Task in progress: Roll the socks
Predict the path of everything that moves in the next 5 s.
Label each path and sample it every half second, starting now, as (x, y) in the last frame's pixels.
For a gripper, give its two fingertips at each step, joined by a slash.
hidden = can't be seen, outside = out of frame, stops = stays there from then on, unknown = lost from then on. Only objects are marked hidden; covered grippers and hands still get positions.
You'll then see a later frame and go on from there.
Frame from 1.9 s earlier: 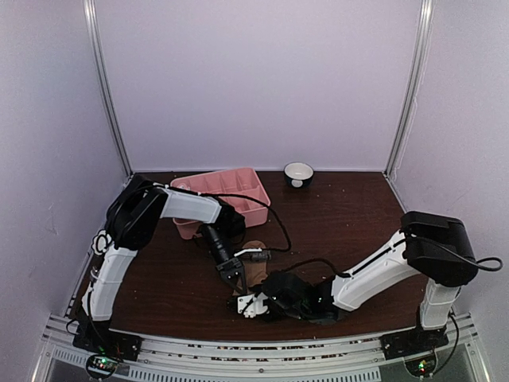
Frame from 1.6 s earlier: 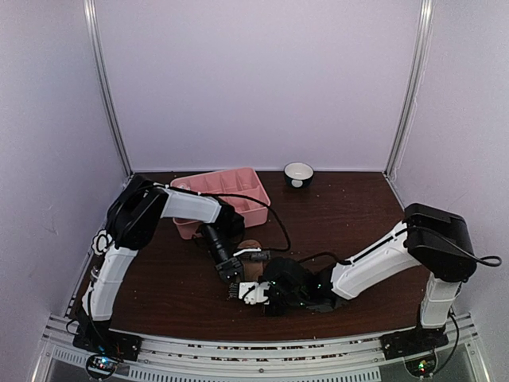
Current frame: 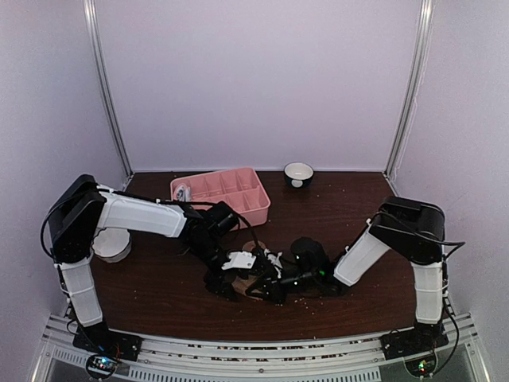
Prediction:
tan sock: (251, 273) (251, 273) (253, 272) (251, 274) (249, 275) (246, 275) (246, 276) (243, 278) (241, 282) (235, 286) (233, 287)
robot's left gripper: (247, 279)/(237, 300) (242, 288)/(241, 292) (244, 287)/(243, 289) (243, 288)/(243, 289) (242, 292)/(241, 293) (241, 294)/(241, 294) (238, 284)/(232, 291) (233, 266)/(232, 278) (245, 260)/(244, 280) (252, 256)/(251, 277) (227, 238)/(230, 258)
robot's right gripper: (250, 294)/(251, 293) (250, 293)/(251, 292) (269, 292)/(275, 286) (296, 273)/(318, 266) (269, 307)/(280, 278) (255, 295)/(255, 288) (253, 296)/(253, 294) (250, 304)/(250, 302) (247, 310)/(247, 308) (239, 312)/(239, 310) (237, 313)/(238, 312)

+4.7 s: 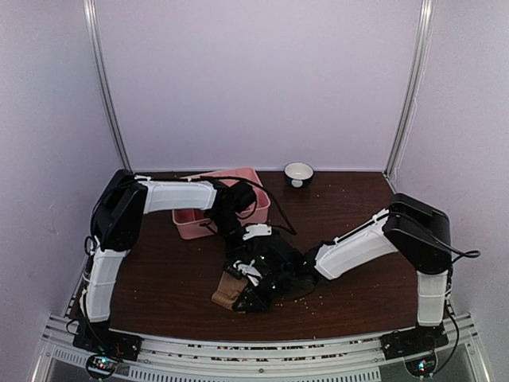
tan sock: (233, 287) (234, 287) (234, 287) (235, 287) (238, 287) (245, 284) (237, 282) (232, 282) stops
robot's left gripper: (251, 254)/(251, 275) (222, 226)/(225, 248) (224, 275)/(211, 302) (232, 281)/(222, 307) (228, 293)/(227, 296) (241, 293)/(241, 294) (233, 289)/(232, 290) (228, 290)/(228, 290) (225, 291)/(225, 291) (225, 291)/(225, 291) (225, 279)/(220, 289)
robot's right gripper: (238, 313)/(239, 312) (238, 312)/(239, 312) (239, 309)/(240, 309) (239, 308)/(240, 308) (239, 307)/(240, 307) (253, 301)/(259, 300) (280, 283)/(302, 276) (265, 300)/(283, 270) (253, 306)/(249, 283) (241, 299)/(236, 290) (235, 299)/(234, 296)

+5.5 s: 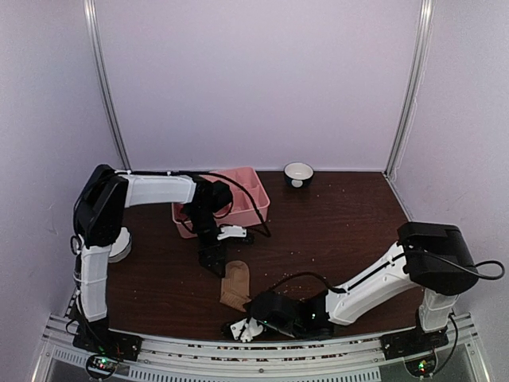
tan sock: (235, 286) (244, 294) (246, 296) hidden (237, 298) (235, 295) (232, 293) (233, 291) stops
robot's left gripper: (225, 257)/(223, 277) (250, 263)/(244, 287) (254, 261)/(246, 289) (263, 264)/(254, 292) (257, 256)/(252, 284) (226, 203)/(231, 228) (220, 255)/(207, 283) (220, 267)/(213, 286) (229, 265)/(227, 272) (241, 271)/(241, 271) (238, 254)/(228, 281)
robot's right gripper: (246, 311)/(245, 308) (256, 322)/(255, 319) (252, 321)/(251, 318) (246, 315)/(246, 312) (238, 321)/(239, 319) (238, 322)/(239, 320) (247, 312)/(247, 311) (245, 307)/(246, 307) (245, 309)/(246, 309) (244, 303)/(245, 303) (243, 301)/(244, 302)

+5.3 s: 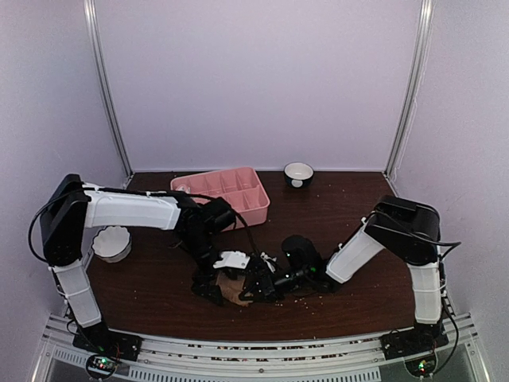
tan sock: (233, 287) (231, 286) (229, 284) (226, 280) (214, 269) (202, 271) (197, 270) (195, 260) (194, 251) (198, 244) (201, 242)
robot's left gripper: (235, 279)/(222, 305) (233, 293)/(227, 307) (230, 293)/(228, 297) (227, 283)/(226, 285) (215, 264)/(214, 265) (203, 263)/(202, 264) (199, 264)/(198, 265) (201, 250)/(197, 254) (197, 238)/(197, 239) (199, 231)/(198, 231) (202, 229)/(201, 230)
robot's right gripper: (243, 301)/(244, 301) (243, 299)/(244, 299) (241, 295)/(245, 295) (259, 284)/(281, 278) (269, 253)/(297, 239) (214, 260)/(231, 240) (209, 256)/(211, 254) (208, 242)/(209, 241) (205, 231)/(206, 230) (205, 241)/(217, 231) (203, 251)/(220, 228)

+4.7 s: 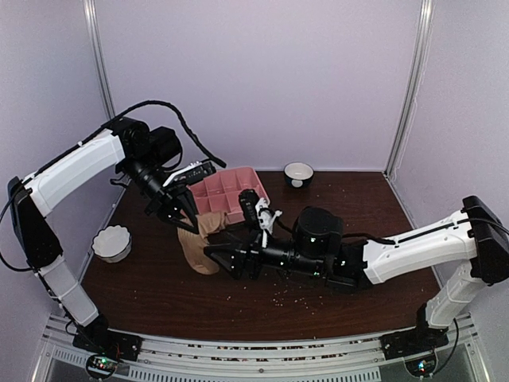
tan sock: (200, 241) (201, 242) (200, 241) (200, 243) (200, 246) (198, 242) (196, 227) (194, 220) stops
robot's left gripper: (201, 229)/(200, 230) (202, 231)/(201, 231) (202, 230)/(201, 231) (200, 235)/(199, 236) (201, 235)/(200, 236) (200, 236)/(199, 237) (200, 164)/(188, 197) (160, 159)/(159, 203) (149, 170)/(146, 212) (159, 155)/(155, 203) (186, 181)/(179, 223)
robot's right gripper: (204, 251)/(219, 232) (202, 234)/(225, 209) (211, 224)/(212, 222) (204, 233)/(222, 212) (204, 231)/(212, 219) (206, 223)/(208, 221) (210, 205)/(212, 204) (207, 198)/(209, 197) (208, 199)/(210, 198) (210, 203)/(212, 202) (206, 202)/(208, 202)

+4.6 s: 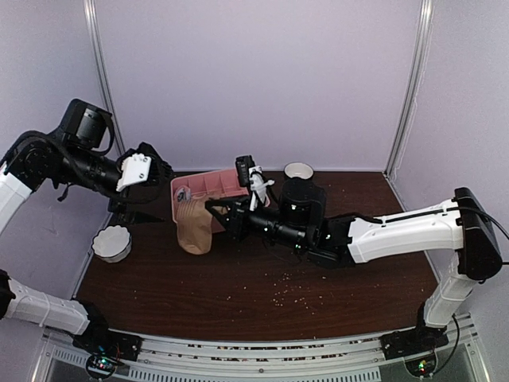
tan sock: (196, 224) (192, 222) (190, 219) (190, 214) (191, 209) (193, 198) (196, 186) (195, 207) (195, 217) (197, 204) (193, 192)
robot's left gripper: (172, 172)/(164, 220) (186, 179)/(179, 222) (187, 179)/(180, 215) (189, 176)/(183, 209) (188, 183)/(186, 205) (185, 189)/(185, 192) (190, 187)/(190, 189) (193, 217)/(192, 219) (190, 224)/(190, 226) (187, 188)/(182, 217) (178, 161)/(181, 195)
robot's right gripper: (209, 203)/(210, 202) (205, 202)/(207, 202) (202, 200)/(204, 201) (196, 196)/(197, 197) (194, 192)/(196, 194) (191, 193)/(196, 198) (214, 203)/(238, 193) (189, 212)/(219, 179) (191, 209)/(199, 197) (199, 195)/(201, 193) (197, 180)/(200, 180)

